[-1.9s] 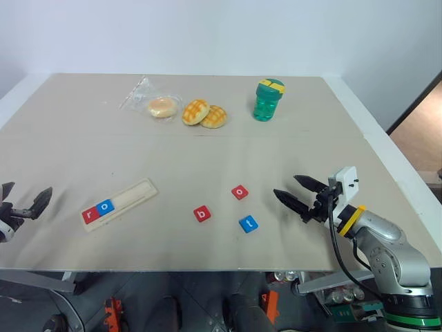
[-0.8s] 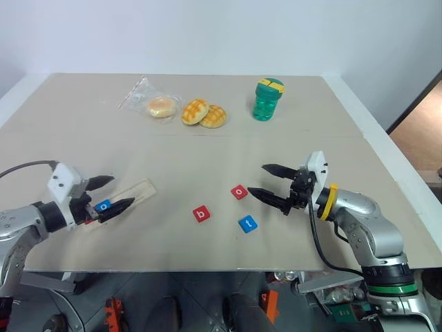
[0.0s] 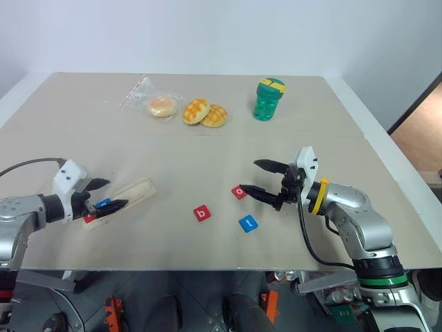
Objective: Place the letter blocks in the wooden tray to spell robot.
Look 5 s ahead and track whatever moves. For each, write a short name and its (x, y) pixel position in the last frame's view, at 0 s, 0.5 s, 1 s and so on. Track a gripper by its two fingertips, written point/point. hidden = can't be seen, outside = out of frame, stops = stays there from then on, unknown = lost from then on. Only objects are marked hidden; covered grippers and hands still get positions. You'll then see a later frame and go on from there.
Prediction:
wooden tray: (119, 205) (117, 205) (116, 204) (126, 207) (160, 210) (185, 210) (187, 209) stops
red letter r block: (90, 215) (90, 215) (89, 215) (97, 214) (131, 210) (157, 206) (160, 204) (162, 202) stops
blue letter o block: (105, 207) (104, 207) (103, 207) (111, 209) (145, 209) (171, 206) (174, 205) (176, 203) stops
red letter b block: (202, 213) (202, 213) (202, 213) (202, 213) (215, 211) (228, 210) (230, 209) stops
left gripper: (110, 181)/(128, 201) (116, 190)/(131, 210) (115, 190)/(128, 210) (126, 193)/(135, 216) (162, 197)/(164, 221) (188, 197)/(187, 222) (184, 190)/(188, 217) (180, 184)/(189, 212) (176, 194)/(192, 222) (178, 201)/(197, 229) (184, 201)/(202, 232)
right gripper: (253, 162)/(240, 185) (247, 166)/(238, 196) (242, 167)/(237, 200) (243, 167)/(238, 199) (244, 165)/(238, 195) (246, 165)/(238, 195) (243, 169)/(235, 199) (241, 173)/(233, 202) (238, 178)/(230, 206) (236, 182)/(229, 211) (235, 184)/(225, 213)

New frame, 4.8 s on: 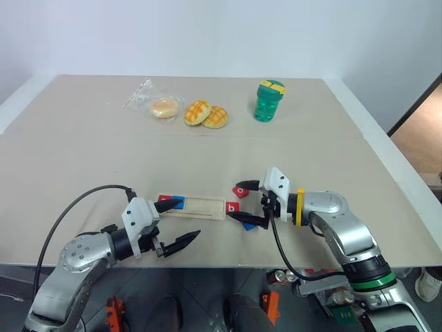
red letter b block: (232, 209) (232, 209) (232, 209) (232, 209) (232, 209) (232, 208) (230, 207) (214, 205) (199, 203) (189, 202) (189, 203)
left gripper: (182, 201)/(201, 230) (186, 203)/(203, 233) (189, 205)/(205, 236) (192, 206)/(207, 238) (193, 205)/(207, 238) (191, 206)/(207, 238) (189, 205)/(205, 238) (177, 201)/(196, 230) (165, 197)/(186, 222) (158, 195)/(181, 217) (162, 197)/(184, 220)
right gripper: (235, 185)/(226, 213) (234, 184)/(224, 212) (232, 183)/(222, 212) (230, 184)/(222, 213) (230, 191)/(226, 219) (228, 196)/(226, 219) (226, 199)/(224, 214) (212, 197)/(209, 211) (197, 195)/(194, 209) (188, 191)/(184, 206) (195, 176)/(186, 194)

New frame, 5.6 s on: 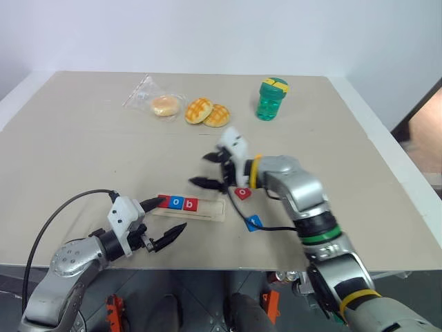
red letter o block: (240, 192) (240, 192) (241, 190) (259, 195) (278, 205) (284, 209) (285, 210) (283, 212) (279, 211) (263, 196) (247, 181)
left gripper: (166, 199)/(187, 223) (181, 202)/(199, 233) (186, 204)/(202, 236) (186, 206)/(202, 238) (187, 206)/(202, 238) (189, 205)/(204, 238) (190, 209)/(205, 242) (192, 209)/(207, 242) (194, 208)/(208, 241) (188, 201)/(204, 231) (182, 194)/(200, 221)
right gripper: (202, 158)/(189, 180) (238, 179)/(221, 186) (245, 187)/(231, 192) (262, 191)/(252, 199) (281, 194)/(269, 201) (286, 182)/(269, 198) (278, 191)/(272, 217) (278, 201)/(273, 229) (276, 203)/(268, 229) (262, 189)/(254, 209) (248, 174)/(240, 189)

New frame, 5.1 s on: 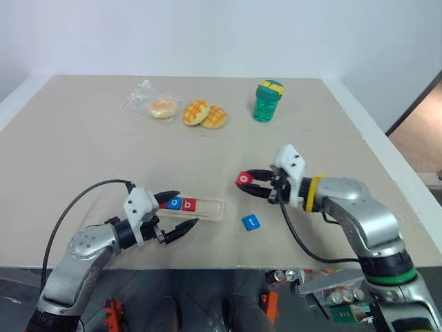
red letter o block: (244, 178) (208, 198) (202, 203) stops
blue letter t block: (251, 223) (251, 223) (251, 223) (251, 223) (251, 223) (251, 223) (251, 224) (250, 228) (250, 232) (248, 232) (231, 204)
left gripper: (180, 192)/(199, 219) (169, 198)/(190, 221) (168, 199)/(189, 222) (168, 199)/(189, 223) (172, 200)/(191, 226) (188, 209)/(203, 242) (195, 215)/(206, 251) (194, 215)/(205, 251) (192, 218)/(204, 254) (191, 219)/(202, 255) (184, 204)/(199, 235)
right gripper: (245, 172)/(237, 185) (207, 190)/(203, 205) (200, 196)/(197, 211) (198, 197)/(194, 211) (203, 187)/(197, 215) (231, 173)/(224, 201) (244, 205)/(248, 238) (243, 216)/(246, 250) (244, 221)/(243, 247) (246, 224)/(242, 240) (231, 197)/(227, 212)

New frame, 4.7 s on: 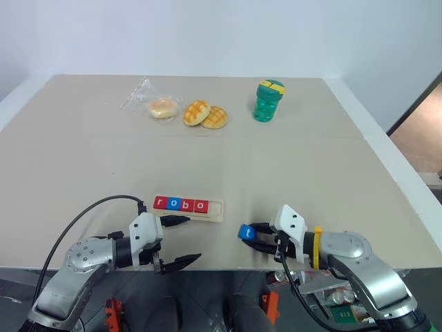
blue letter t block: (247, 232) (224, 197) (217, 204) (216, 206) stops
left gripper: (191, 219)/(202, 254) (181, 199)/(198, 228) (181, 199)/(200, 227) (181, 199)/(200, 227) (182, 199)/(200, 228) (182, 199)/(200, 228) (182, 199)/(200, 228) (182, 199)/(200, 229) (182, 201)/(200, 230) (182, 203)/(200, 232) (184, 205)/(201, 235)
right gripper: (248, 225)/(242, 240) (224, 189)/(221, 205) (217, 197)/(214, 213) (216, 199)/(213, 214) (214, 198)/(211, 214) (214, 197)/(211, 213) (214, 198)/(211, 214) (211, 196)/(210, 217) (215, 186)/(211, 212) (219, 201)/(215, 213) (218, 216)/(217, 219)

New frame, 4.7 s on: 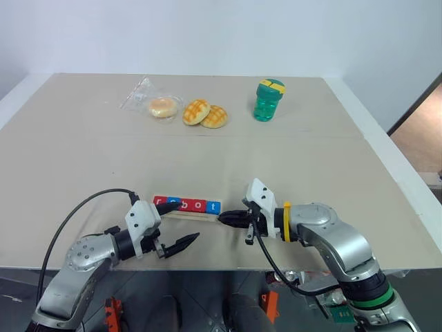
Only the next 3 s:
left gripper: (182, 203)/(200, 233) (185, 207)/(202, 236) (187, 209)/(203, 238) (187, 211)/(204, 240) (187, 212)/(203, 242) (189, 213)/(205, 243) (174, 203)/(194, 231)
right gripper: (219, 216)/(218, 219) (217, 216)/(216, 219) (215, 216)/(215, 219) (213, 215)/(212, 218) (210, 214)/(209, 217) (209, 210)/(208, 214) (226, 188)/(223, 196)

